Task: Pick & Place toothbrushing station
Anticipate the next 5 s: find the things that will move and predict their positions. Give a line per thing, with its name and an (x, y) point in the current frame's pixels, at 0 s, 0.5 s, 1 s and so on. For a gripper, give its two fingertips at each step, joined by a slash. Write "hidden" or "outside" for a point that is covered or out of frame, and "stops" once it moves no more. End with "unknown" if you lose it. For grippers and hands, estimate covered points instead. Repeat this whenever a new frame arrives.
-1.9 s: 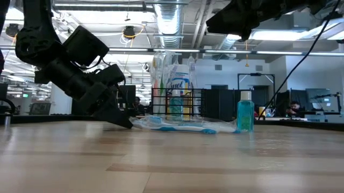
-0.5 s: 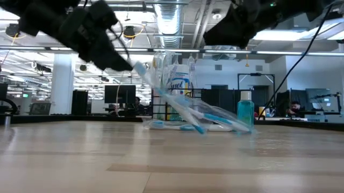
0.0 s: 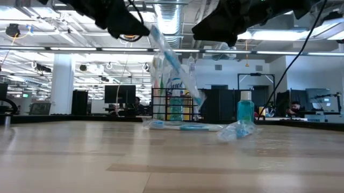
wrapped blue toothbrush: (177, 65) (187, 59) (198, 54) (207, 49) (209, 46) (208, 46) (207, 41) (204, 36) (202, 38) (201, 40) (200, 45)
robot's left gripper: (149, 34)/(149, 34) (163, 24)/(163, 24) (183, 16)/(183, 16) (184, 16)/(184, 16) (186, 12)/(186, 12) (186, 12)/(186, 12) (178, 4)/(180, 2) (164, 16)/(165, 14) (164, 14)/(165, 12) (163, 12)/(164, 9) (162, 9)/(163, 5)
robot's right gripper: (193, 31)/(194, 37) (191, 23)/(192, 30) (193, 24)/(193, 30) (191, 21)/(192, 28) (191, 22)/(191, 27) (191, 25)/(191, 25) (192, 22)/(192, 22) (193, 15)/(193, 15) (191, 23)/(191, 23) (192, 25)/(192, 25) (199, 32)/(199, 32)

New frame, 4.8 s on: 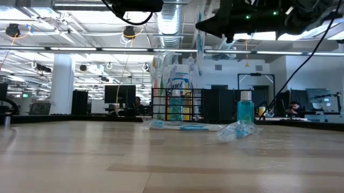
wrapped blue toothbrush: (200, 42) (200, 49) (201, 56) (200, 64) (200, 73) (197, 82) (196, 84) (196, 84) (198, 86) stops
robot's left gripper: (162, 9)/(163, 6) (162, 9)/(163, 5) (162, 8)/(163, 5) (158, 21)/(159, 18) (159, 18)/(160, 15) (159, 18)/(160, 15) (159, 19)/(160, 15) (159, 19)/(160, 15) (159, 18)/(159, 15) (158, 19)/(159, 16) (144, 52)/(143, 50)
robot's right gripper: (196, 27)/(196, 27) (201, 35)/(201, 35) (202, 37)/(202, 37) (198, 49)/(198, 49) (197, 54)/(197, 54) (192, 66)/(193, 66) (192, 67)/(193, 68) (190, 65)/(192, 67) (192, 63)/(195, 66) (195, 55)/(198, 59) (203, 48)/(205, 52)

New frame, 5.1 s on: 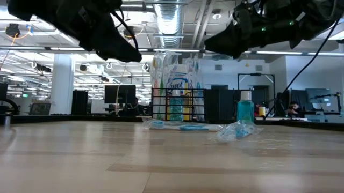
wrapped blue toothbrush: (188, 127) (188, 127) (188, 127) (188, 127) (188, 127) (188, 127) (188, 127) (190, 126) (192, 126) (193, 120) (191, 97)
robot's left gripper: (141, 60)/(140, 58) (144, 93)/(145, 94) (145, 110)/(146, 114) (148, 112)/(150, 117) (149, 114)/(151, 118) (149, 116)/(150, 119) (147, 125)/(148, 129) (150, 125)/(151, 129) (149, 127)/(149, 129) (148, 127)/(148, 127) (150, 73)/(150, 73)
robot's right gripper: (204, 43)/(205, 48) (206, 34)/(205, 40) stops

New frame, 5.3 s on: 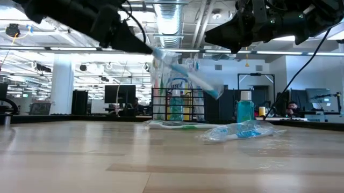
wrapped blue toothbrush: (187, 74) (191, 51) (196, 35) (197, 40) (194, 49) stops
robot's left gripper: (152, 51)/(152, 51) (165, 24)/(165, 24) outside (179, 9)/(179, 9) stops
robot's right gripper: (206, 34)/(205, 39) (207, 31)/(205, 38) (205, 16)/(202, 25) (189, 8)/(184, 19) (190, 11)/(185, 22) (187, 13)/(182, 24) (186, 14)/(181, 25) (185, 16)/(181, 25) stops

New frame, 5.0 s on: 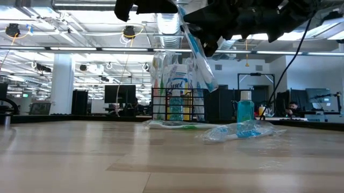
wrapped blue toothbrush: (196, 49) (194, 51) (194, 51) (190, 54) (192, 51) (192, 59) (193, 61) (196, 64) (199, 68) (201, 71) (203, 75)
robot's left gripper: (178, 9)/(178, 9) (178, 9)/(178, 9) (171, 10)/(172, 12) (168, 14)/(171, 16) (160, 25)/(163, 27) (162, 22)/(164, 22) (152, 40)/(154, 41) stops
robot's right gripper: (184, 18)/(181, 26) (182, 25)/(182, 25) (182, 24)/(182, 24) (178, 29)/(178, 29) (185, 27)/(185, 27) (187, 37)/(187, 37) (189, 40)/(189, 40) (192, 44)/(192, 44) (199, 51)/(199, 51) (199, 52)/(199, 52) (206, 55)/(206, 55)

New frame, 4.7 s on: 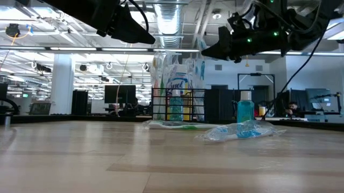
wrapped blue toothbrush: (202, 72) (203, 77) (200, 80) (197, 83) (198, 85) (200, 86) stops
robot's left gripper: (152, 41)/(154, 41) (152, 41)/(154, 40) (152, 40)/(155, 40) (153, 39)/(155, 39) (153, 39)/(155, 39) (153, 44)/(154, 44) (140, 84)/(141, 85) (140, 113)/(142, 117) (142, 124)/(147, 129) (146, 125)/(149, 128) (147, 128)/(147, 128)
robot's right gripper: (202, 53)/(202, 53) (205, 59)/(205, 59) (199, 70)/(199, 70) (196, 69)/(197, 70) (192, 63)/(195, 66) (196, 42)/(199, 46) (203, 20)/(204, 24) stops

